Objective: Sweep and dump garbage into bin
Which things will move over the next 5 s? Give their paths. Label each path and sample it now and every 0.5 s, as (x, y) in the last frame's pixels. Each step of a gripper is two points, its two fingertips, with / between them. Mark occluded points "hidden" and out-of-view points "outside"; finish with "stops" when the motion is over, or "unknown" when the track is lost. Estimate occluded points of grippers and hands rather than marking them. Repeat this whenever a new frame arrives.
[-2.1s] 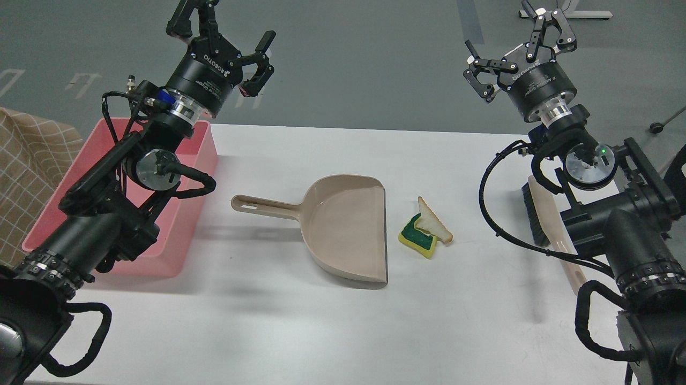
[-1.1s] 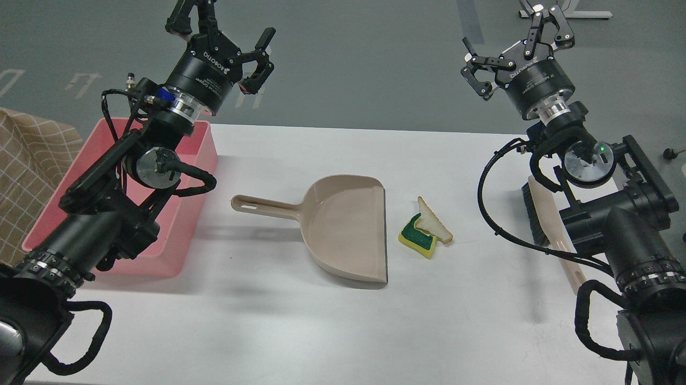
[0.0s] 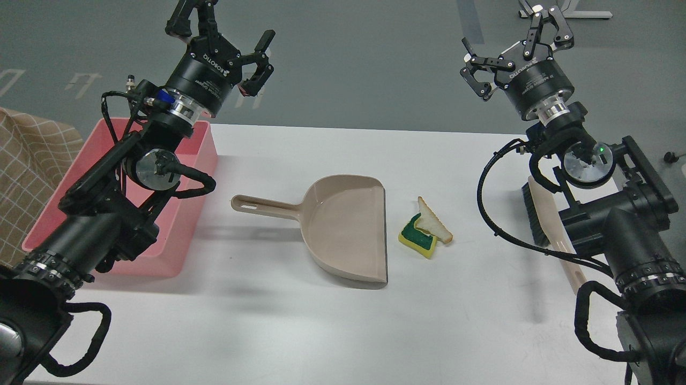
robot's left gripper: outside/(271, 28) outside/(269, 29) outside/(264, 29) outside/(262, 31) (227, 32)/(250, 74) (220, 72)/(231, 110) (226, 116)/(226, 147) (231, 148)/(226, 176) (245, 172)/(240, 200) (255, 195)/(252, 223) (262, 204)/(259, 233)

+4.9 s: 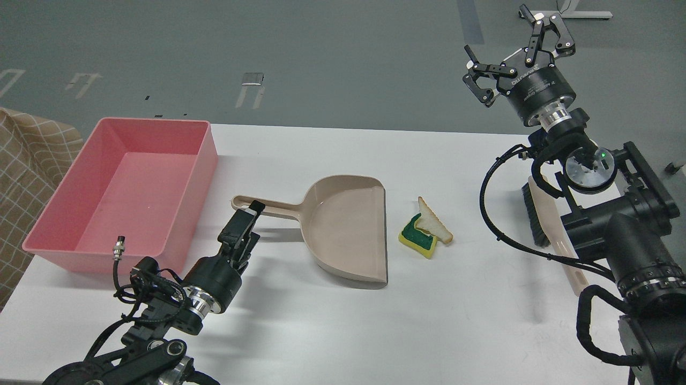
robot's left gripper: (262, 204)/(259, 232) (269, 198)/(265, 225) (270, 186)/(267, 209) (271, 186)/(268, 205) (276, 190)/(274, 202) (277, 191)/(275, 199) (279, 199)/(279, 199) stops
robot's right gripper: (523, 7)/(471, 43) (522, 6)/(469, 42) (522, 6)/(469, 42) (521, 6)/(469, 42) (521, 6)/(469, 42) (521, 6)/(469, 42) (521, 7)/(469, 43) (514, 5)/(464, 44) (485, 36)/(467, 88) (522, 67)/(528, 113) (541, 106)/(563, 141)

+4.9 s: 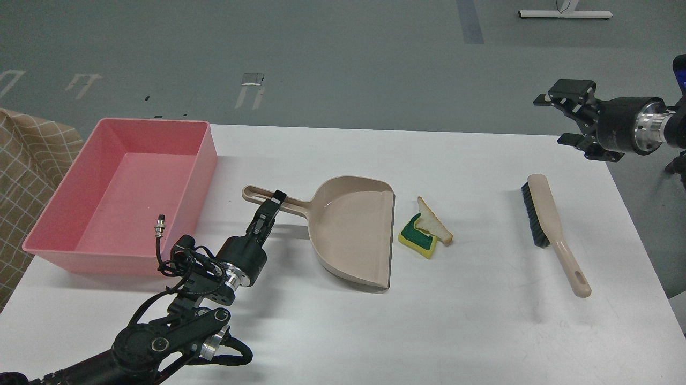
beige hand brush: (551, 228) (551, 228) (551, 228) (551, 228) (551, 228) (549, 228) (549, 228) (547, 227) (543, 226) (538, 218) (512, 217)
robot's right gripper: (537, 97)/(557, 135) (563, 133)/(590, 162) (562, 196)/(595, 222) (569, 235)/(609, 250) (573, 258)/(607, 268) (562, 252)/(596, 261) (544, 258)/(575, 265) (540, 263)/(565, 268) (544, 266)/(560, 269) (551, 260)/(551, 260) (526, 259)/(526, 259)

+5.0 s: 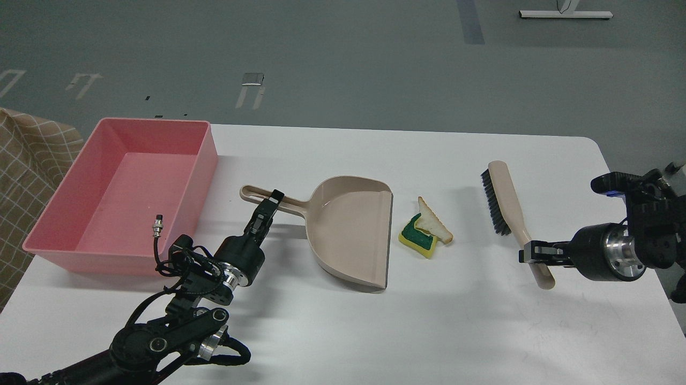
beige dustpan: (339, 227) (339, 227) (339, 227) (340, 227) (340, 227) (340, 227) (342, 226) (333, 210) (318, 188) (302, 169) (256, 141)
beige hand brush: (511, 217) (496, 238) (452, 249) (403, 234) (406, 195) (431, 174) (450, 168) (471, 170) (484, 168) (494, 166) (491, 168)
green and yellow sponge: (417, 237) (417, 237) (397, 236) (352, 243) (345, 244) (345, 244) (347, 243) (340, 228) (326, 209) (313, 193) (273, 171)
triangular bread slice: (433, 221) (433, 221) (414, 223) (376, 220) (371, 217) (371, 217) (373, 217) (366, 201) (352, 181) (337, 162) (294, 135)
robot's left gripper: (281, 196)/(281, 196) (280, 195)/(280, 195) (282, 195)/(282, 195) (283, 195)/(283, 195) (283, 195)/(283, 195) (283, 195)/(283, 195) (284, 192)/(284, 192) (274, 178)/(274, 178) (264, 161)/(264, 161) (239, 139)/(239, 139) (192, 114)/(192, 114)
robot's right gripper: (526, 260)/(526, 260) (515, 283)/(515, 283) (471, 293)/(471, 293) (416, 284)/(416, 284) (412, 246)/(412, 246) (437, 222)/(437, 222) (456, 216)/(456, 216) (476, 217)/(476, 217) (494, 213)/(494, 213) stops

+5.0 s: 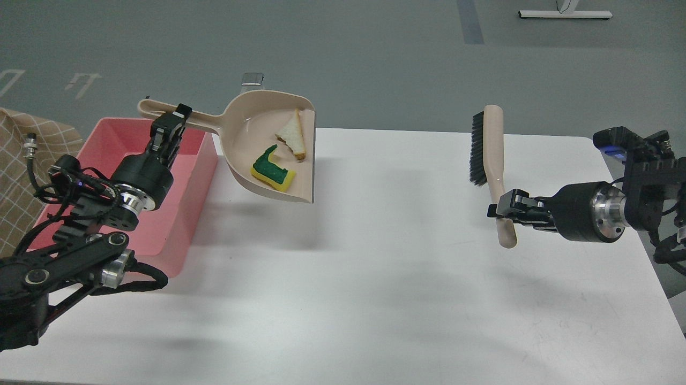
beige dustpan: (255, 140) (197, 112) (164, 103) (139, 101) (108, 117) (79, 131) (79, 139) (78, 135) (81, 94) (143, 60) (227, 82)
beige hand brush: (491, 168) (490, 172) (490, 174) (490, 174) (491, 176) (491, 178) (488, 179) (486, 180) (485, 184) stops
green and yellow sponge: (272, 170) (225, 149) (197, 136) (175, 132) (146, 149) (125, 171) (154, 202) (169, 219) stops
triangular bread slice: (293, 135) (239, 108) (208, 99) (186, 95) (156, 112) (135, 132) (165, 160) (183, 186) stops
robot's left gripper: (190, 112)/(190, 112) (124, 82)/(124, 82) (83, 78)/(83, 78) (58, 75)/(58, 75) (21, 93)/(21, 93) outside outside (0, 81)/(0, 81) outside (47, 15)/(47, 15) (134, 32)/(134, 32)
robot's right gripper: (494, 215)/(494, 215) (493, 218)/(493, 218) (493, 221)/(493, 221) (493, 221)/(493, 221) (494, 222)/(494, 222) (494, 224)/(494, 224) (491, 224)/(491, 224) (490, 227)/(490, 227) stops

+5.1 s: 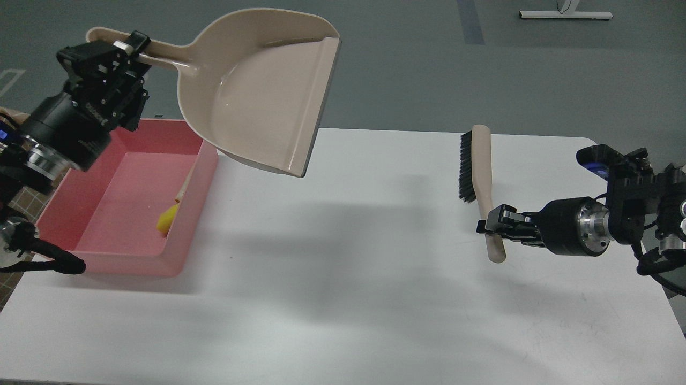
beige dustpan: (240, 86) (298, 151) (319, 188) (332, 211) (326, 216) (328, 223) (329, 228) (336, 234) stops
beige hand brush: (480, 186) (479, 183) (480, 186) (482, 191) (489, 198) (499, 209) (494, 212) (494, 215) (494, 216) (495, 220) (501, 222)
robot's left gripper: (147, 41)/(147, 41) (227, 111)/(227, 111) (251, 141)/(251, 141) (272, 161)/(272, 161) (267, 170)/(267, 170) (271, 177)/(271, 177) (272, 181)/(272, 181) (279, 188)/(279, 188) (280, 184)/(276, 195) (287, 178)/(279, 203) (292, 175)/(285, 202)
robot's right gripper: (484, 231)/(484, 231) (481, 228)/(481, 228) (483, 229)/(483, 229) (483, 234)/(483, 234) (490, 240)/(490, 240) (499, 250)/(499, 250) (494, 254)/(495, 254) (494, 255)/(496, 256) (488, 251)/(501, 258) (480, 235)/(516, 253) (478, 221)/(515, 240)

